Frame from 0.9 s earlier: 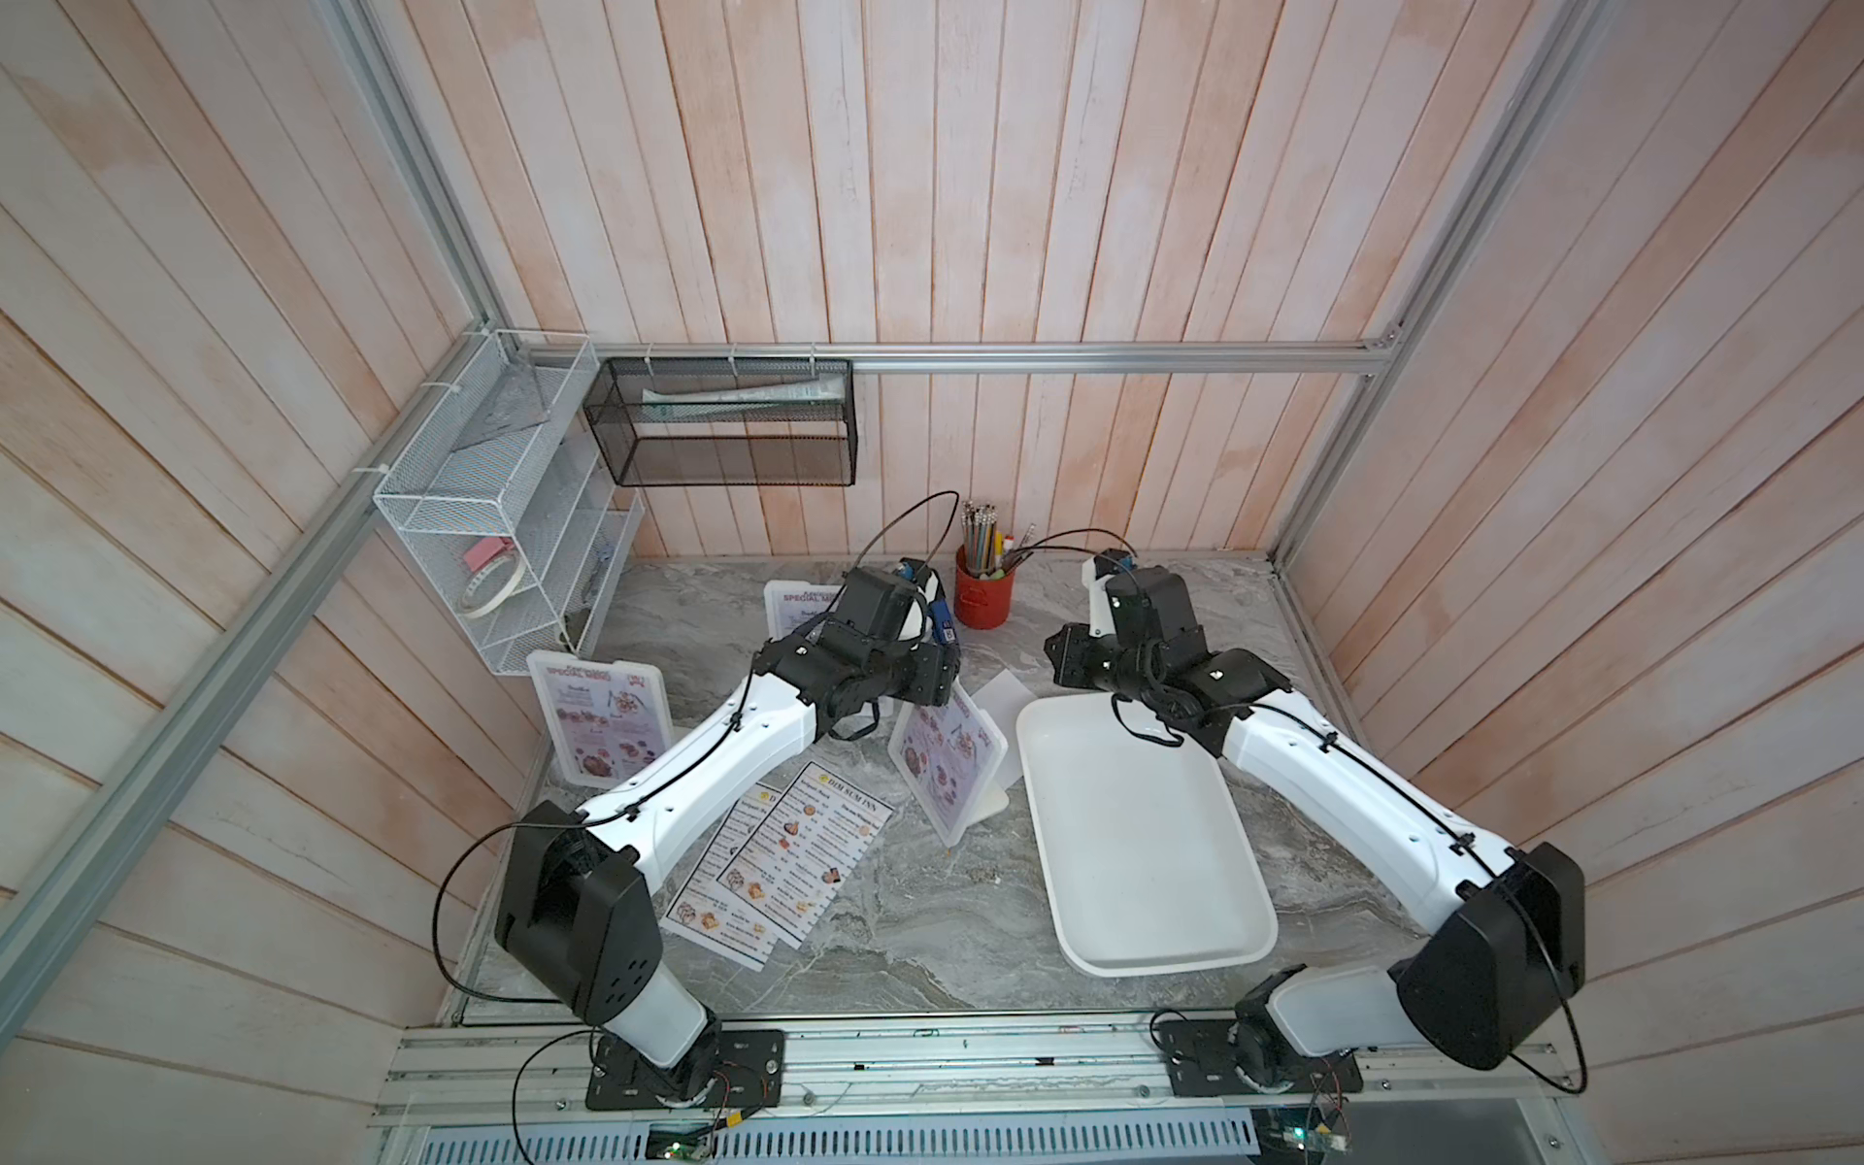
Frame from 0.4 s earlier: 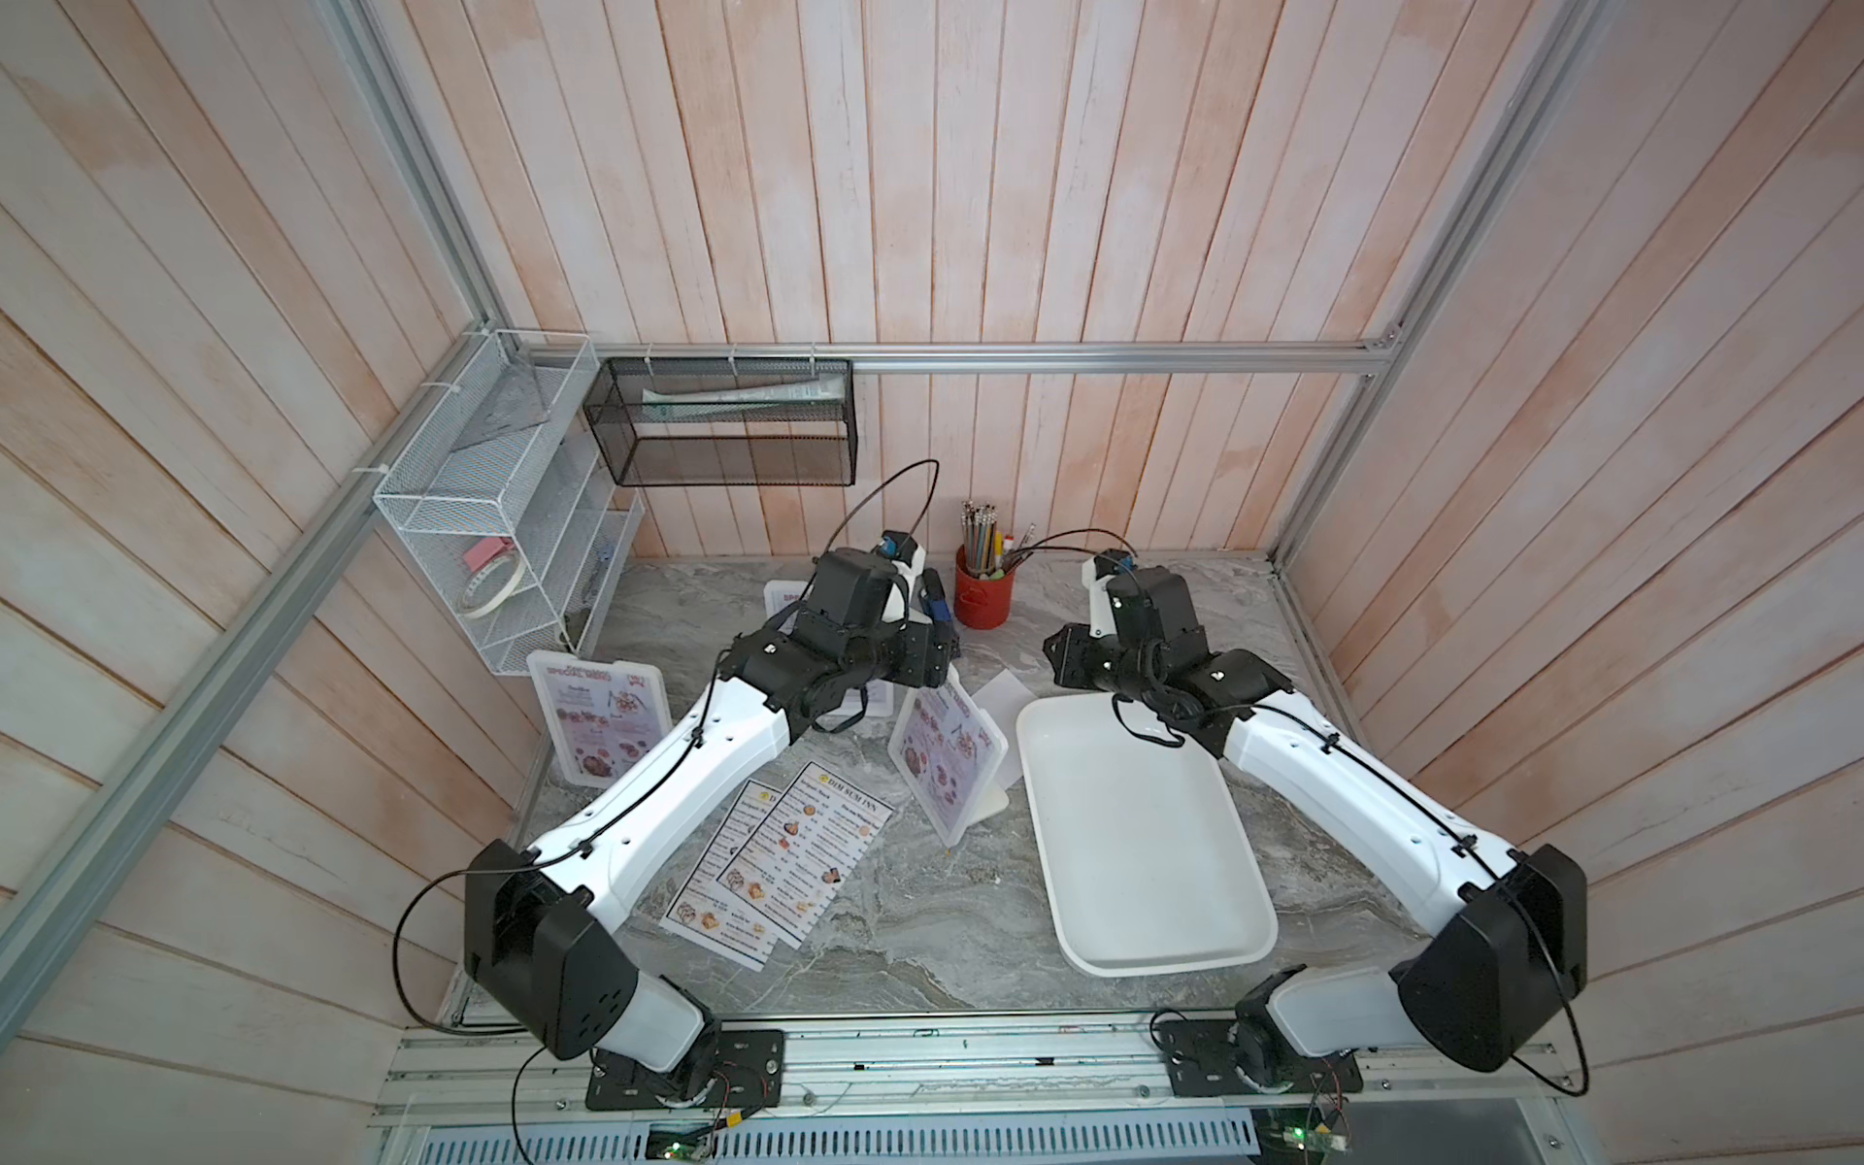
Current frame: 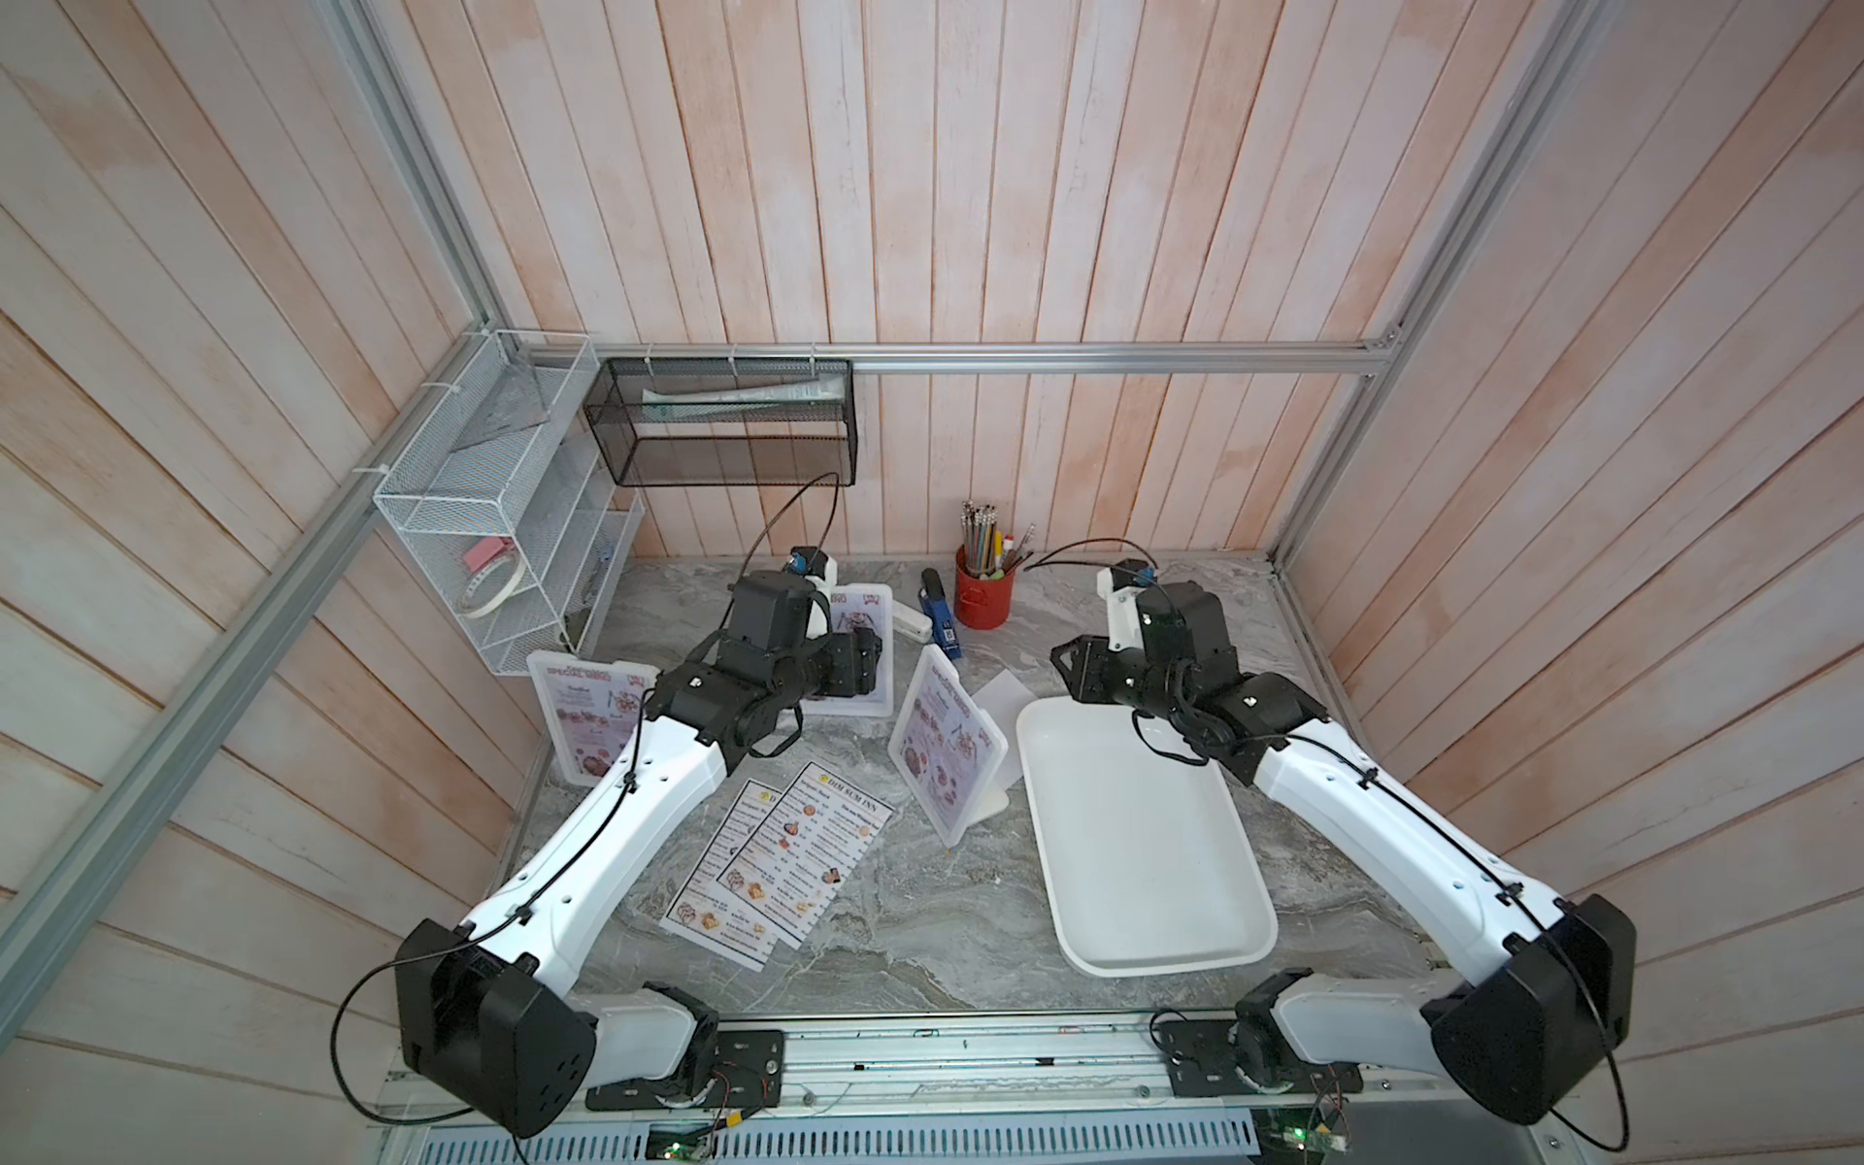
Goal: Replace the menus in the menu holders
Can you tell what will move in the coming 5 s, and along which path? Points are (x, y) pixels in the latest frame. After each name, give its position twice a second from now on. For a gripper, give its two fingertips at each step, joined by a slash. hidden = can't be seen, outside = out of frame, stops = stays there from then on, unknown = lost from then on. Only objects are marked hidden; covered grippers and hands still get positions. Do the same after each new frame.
robot's left gripper: (823, 643)/(880, 646) (760, 712)/(822, 707) (757, 714)/(819, 707) (762, 707)/(823, 700) (763, 707)/(823, 699) (761, 702)/(828, 694) (716, 710)/(790, 706) (684, 718)/(754, 711) (687, 706)/(758, 702) stops
robot's right gripper: (1052, 654)/(1070, 656) (992, 757)/(1017, 746) (989, 773)/(1020, 765) (1021, 725)/(1052, 723) (1021, 711)/(1051, 708) (1032, 689)/(1070, 684) (1182, 704)/(1253, 717) (1218, 725)/(1291, 745) (1195, 710)/(1265, 720) stops

